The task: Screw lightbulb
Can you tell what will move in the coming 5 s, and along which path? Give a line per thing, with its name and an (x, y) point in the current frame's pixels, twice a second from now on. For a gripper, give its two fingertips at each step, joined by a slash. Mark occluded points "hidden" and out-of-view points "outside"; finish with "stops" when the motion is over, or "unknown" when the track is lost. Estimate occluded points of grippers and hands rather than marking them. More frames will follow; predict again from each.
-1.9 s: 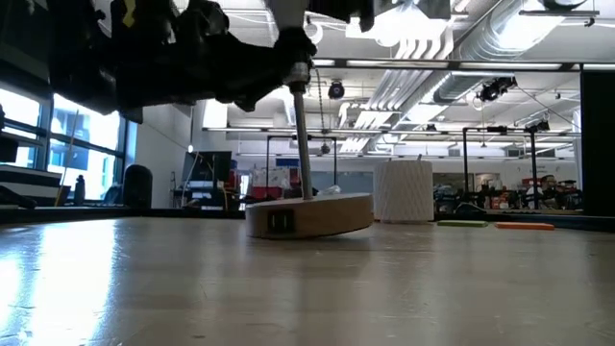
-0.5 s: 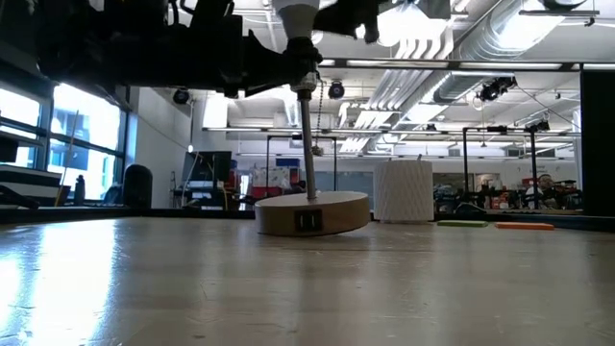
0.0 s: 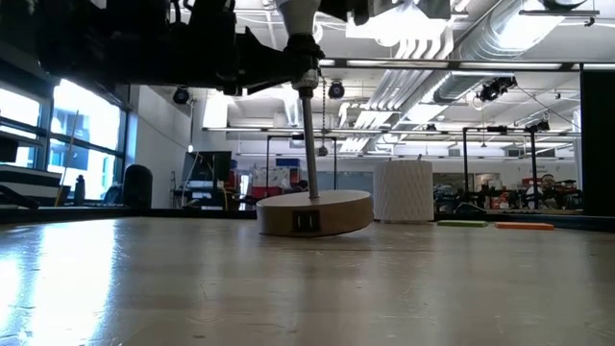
table lamp with round wooden base: (311, 160) (285, 157) (267, 158) (267, 158) (267, 159) (266, 161) (269, 162) (269, 162) (268, 156) (269, 155) (264, 154)
white lightbulb: (298, 5) (273, 0) hidden hidden (258, 0) (260, 0) (269, 3) (269, 9) (274, 7) (274, 3) (270, 1)
robot's left gripper: (303, 76)/(307, 73) (273, 54)/(263, 46) (263, 58)/(247, 50) (264, 56)/(248, 48) (266, 61)/(251, 52) (268, 63)/(255, 53) (274, 71)/(270, 64) (271, 75)/(273, 69) (272, 71)/(274, 65) (272, 68)/(273, 62) (273, 53)/(266, 42)
robot's right gripper: outside outside outside outside outside outside outside/(281, 2) outside/(284, 15) outside/(278, 16) outside outside

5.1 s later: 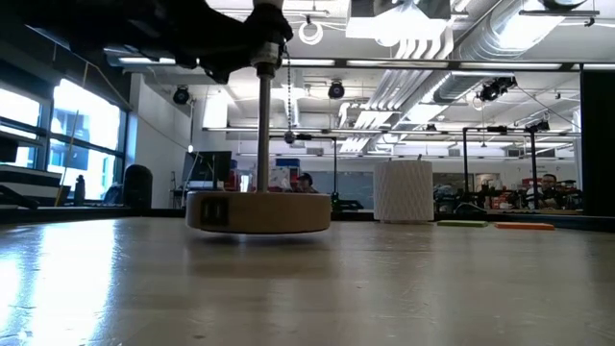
table lamp with round wooden base: (262, 154) (261, 161) (263, 158) (269, 152) (267, 141) (278, 148) (272, 143) (264, 144) (270, 139) (274, 137) (278, 139)
robot's left gripper: (272, 51)/(264, 40) (272, 59)/(264, 49) (272, 59)/(264, 48) (274, 53)/(268, 42) (276, 52)/(277, 42) (276, 52)/(277, 42) (277, 49)/(274, 39) (272, 43)/(262, 30) (275, 38)/(267, 25) (276, 51)/(276, 41) (276, 51)/(275, 41)
robot's right gripper: outside outside outside outside outside/(291, 6) outside/(272, 14) outside outside outside outside outside

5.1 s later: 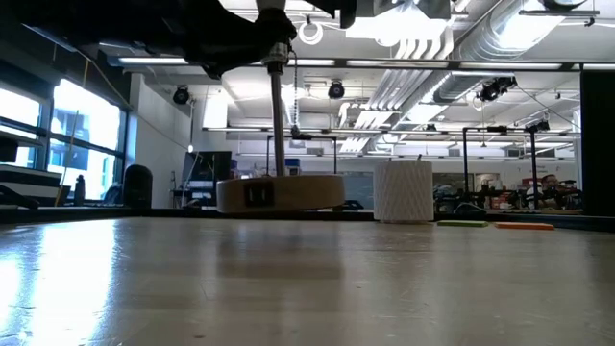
table lamp with round wooden base: (279, 139) (273, 141) (270, 141) (264, 139) (270, 139) (275, 137) (280, 130) (277, 133) (281, 133) (277, 133) (273, 131)
robot's left gripper: (276, 51)/(275, 41) (276, 53)/(275, 43) (275, 44)/(270, 32) (273, 36)/(264, 23) (275, 42)/(268, 29) (276, 51)/(277, 41) (277, 46)/(277, 35) (276, 37)/(270, 22) (276, 33)/(269, 15) (276, 47)/(277, 33) (273, 53)/(276, 41)

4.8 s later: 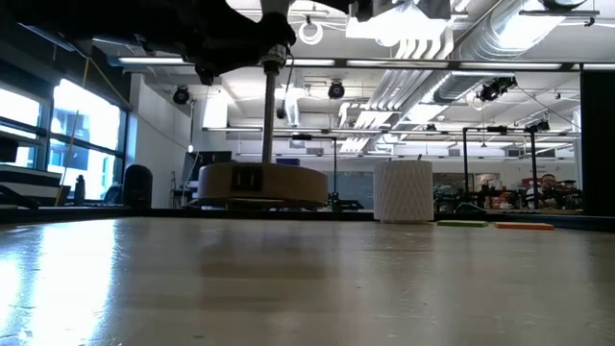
table lamp with round wooden base: (268, 135) (281, 127) (274, 125) (274, 112) (279, 99) (281, 97) (283, 90) (285, 83) (279, 95) (270, 111) (273, 126)
robot's left gripper: (273, 51)/(276, 38) (274, 47)/(276, 35) (274, 45)/(275, 31) (275, 32)/(276, 18) (279, 30)/(282, 17) (279, 22)/(284, 9) (280, 21)/(284, 8) (280, 9)/outside outside (281, 11)/outside (282, 67)/(285, 60)

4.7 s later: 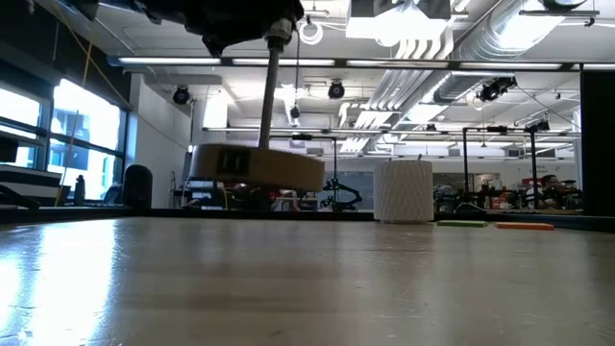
table lamp with round wooden base: (267, 117) (277, 132) (287, 147) (297, 161) (300, 159) (304, 157) (298, 161) (303, 167) stops
white lightbulb: hidden hidden hidden (311, 1) (311, 4) (311, 7) (313, 15) (307, 25) stops
robot's left gripper: (280, 28)/(280, 15) (288, 69)/(291, 61) (292, 64)/(292, 56) (307, 69)/(307, 61) (307, 76)/(311, 68) (305, 72)/(311, 62) (303, 80)/(309, 72) (301, 97)/(309, 88) (271, 102)/(275, 97) (251, 108)/(253, 107) (230, 102)/(233, 91)
robot's right gripper: outside outside outside outside/(307, 2) outside/(311, 11) outside/(316, 15) outside outside outside outside (384, 34)/(382, 69)

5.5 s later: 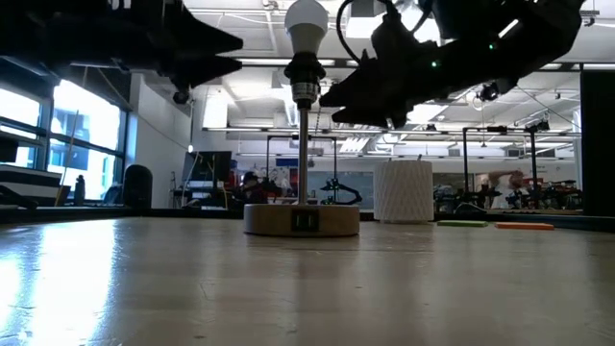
table lamp with round wooden base: (303, 167) (303, 167) (301, 166) (298, 163) (294, 161) (279, 159) (267, 158) (258, 158) stops
white lightbulb: (307, 25) (307, 25) (308, 22) (309, 18) (311, 14) (317, 22) (320, 28) (319, 34) (318, 33) (319, 27) (319, 25)
robot's left gripper: (242, 65)/(243, 47) (277, 49)/(278, 33) (295, 99)/(299, 88) (321, 100)/(327, 88) (317, 91)/(321, 89) (307, 100)/(309, 108) (307, 97)/(308, 105) (296, 100)/(300, 108) (296, 98)/(300, 106) (299, 96)/(302, 103) (300, 95)/(304, 101)
robot's right gripper: (318, 101)/(330, 116) (316, 94)/(327, 112) (350, 59)/(362, 78) (365, 39)/(374, 61) outside/(377, 19) outside outside outside/(329, 17) (315, 20)/(330, 36) (327, 30)/(316, 24) (334, 30)/(310, 15)

